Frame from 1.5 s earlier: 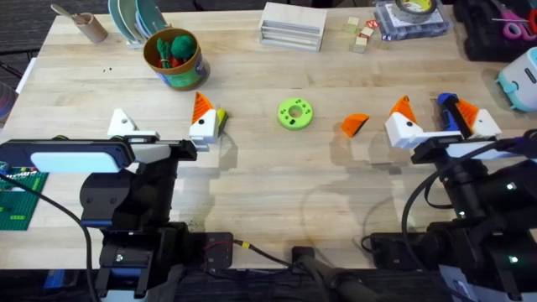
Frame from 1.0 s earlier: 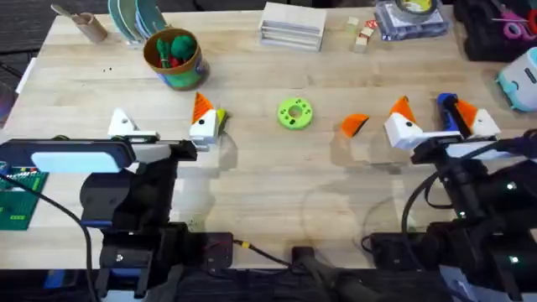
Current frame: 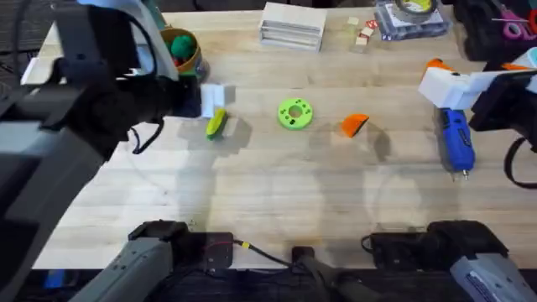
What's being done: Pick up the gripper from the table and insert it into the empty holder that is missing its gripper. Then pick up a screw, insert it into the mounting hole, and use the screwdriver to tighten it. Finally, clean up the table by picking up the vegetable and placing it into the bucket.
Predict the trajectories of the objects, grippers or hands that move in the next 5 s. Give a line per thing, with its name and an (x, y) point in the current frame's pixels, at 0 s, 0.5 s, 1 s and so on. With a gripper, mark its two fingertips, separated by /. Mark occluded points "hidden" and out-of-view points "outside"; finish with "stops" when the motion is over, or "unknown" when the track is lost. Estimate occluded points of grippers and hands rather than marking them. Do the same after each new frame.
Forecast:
left gripper: (134, 96)/(203, 94) (125, 67)/(212, 75) (116, 38)/(222, 57) (107, 8)/(231, 39) (119, 37)/(234, 61) (95, 33)/(219, 50) (99, 46)/(218, 56) (124, 69)/(227, 75) (143, 85)/(234, 89) (159, 98)/(239, 104) (180, 105)/(252, 122)

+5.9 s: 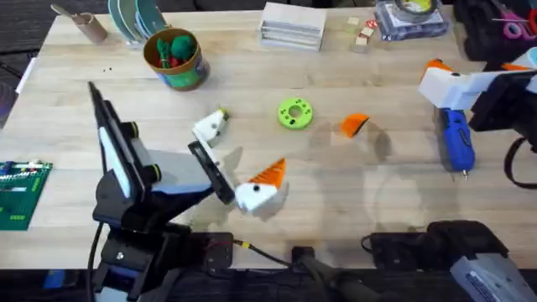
orange gripper fingertip: (354, 125) (354, 125) (354, 125) (354, 125) (353, 125) (353, 124) (375, 93) (341, 87) (290, 114) (265, 127) (254, 134)
left gripper: (223, 110)/(284, 158) (233, 118)/(290, 174) stops
right gripper: (436, 59)/(490, 65) (427, 68)/(474, 70) (385, 107)/(408, 87) (354, 129)/(365, 103) (350, 130)/(356, 114) (351, 127)/(354, 118) (373, 95)/(375, 87) (339, 85)/(340, 88) (285, 110)/(287, 117) (261, 123)/(264, 131) (250, 128)/(253, 137)

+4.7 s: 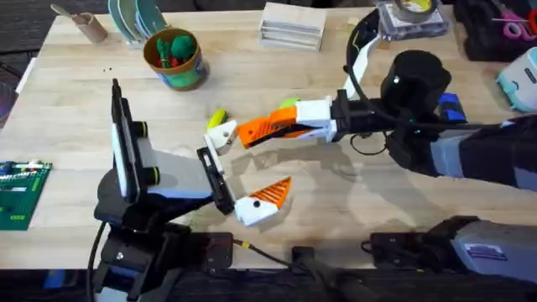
orange gripper fingertip: (258, 131) (251, 136) (234, 134) (238, 136) stops
left gripper: (236, 121)/(291, 176) (235, 121)/(290, 174) (230, 117)/(287, 168) (248, 125)/(289, 172) (267, 133)/(291, 176) stops
right gripper: (254, 126)/(258, 134) (247, 130)/(250, 138) (228, 126)/(234, 136) (229, 121)/(239, 136) (229, 117)/(243, 136) (275, 68)/(280, 90) (295, 67)/(300, 78) (294, 104)/(301, 92) (291, 115)/(298, 102) (289, 123)/(298, 111) (287, 124)/(297, 114)

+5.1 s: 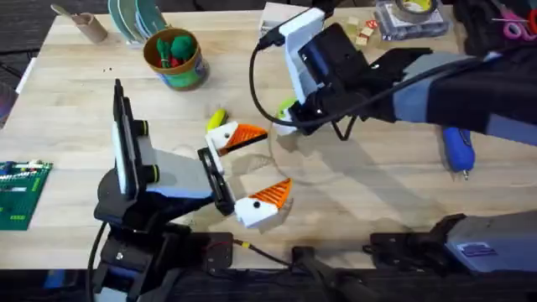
right gripper: (287, 124)/(297, 114) (288, 125)/(296, 117) (289, 125)/(295, 118) (289, 124)/(294, 119) (291, 123)/(294, 120) (290, 112)/(293, 108) (283, 92)/(286, 89) (261, 97)/(264, 93) (238, 123)/(241, 120) (230, 131)/(234, 127) (226, 136)/(229, 133)

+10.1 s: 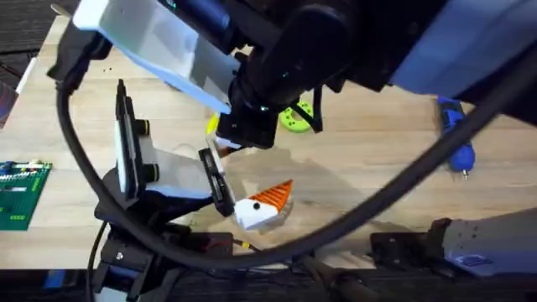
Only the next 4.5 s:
orange gripper fingertip: (242, 139) (242, 139) (242, 139) hidden hidden (248, 148) (250, 150) (252, 152) stops
left gripper: (268, 136)/(293, 179) (268, 136)/(293, 179) (268, 136)/(293, 179) (269, 137)/(292, 178) (271, 140)/(289, 174) (273, 144)/(286, 169) (275, 146)/(283, 163) (276, 148)/(281, 157) (277, 149)/(279, 152) (277, 149)/(279, 152)
right gripper: (227, 138)/(230, 134) (226, 139)/(231, 133) (226, 142)/(233, 130) (225, 148)/(237, 124) outside outside outside outside outside outside

